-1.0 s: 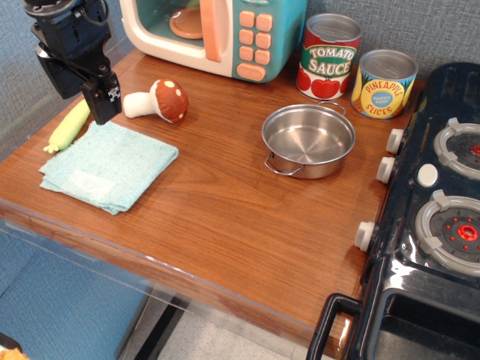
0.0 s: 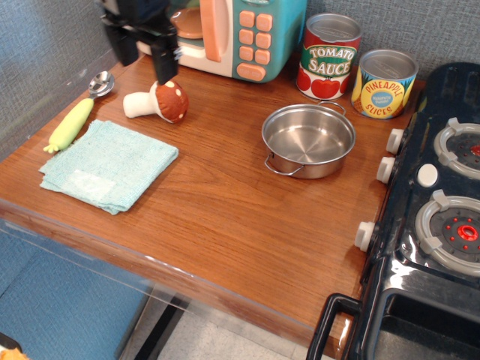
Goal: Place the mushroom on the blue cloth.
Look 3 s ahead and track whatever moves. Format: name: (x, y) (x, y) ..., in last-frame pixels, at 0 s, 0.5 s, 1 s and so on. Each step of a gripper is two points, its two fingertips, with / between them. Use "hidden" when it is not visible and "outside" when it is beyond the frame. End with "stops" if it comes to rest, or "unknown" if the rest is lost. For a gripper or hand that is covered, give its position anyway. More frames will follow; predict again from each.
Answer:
red and white toy mushroom: (156, 101) (156, 101) (162, 102) (138, 100) (95, 119) (79, 137) (84, 155)
black robot gripper: (129, 62)/(166, 81) (145, 91)/(181, 109) (155, 97)/(180, 110) (128, 92)/(153, 106) (83, 111)/(107, 128) (60, 111)/(88, 134) (50, 101)/(85, 131)

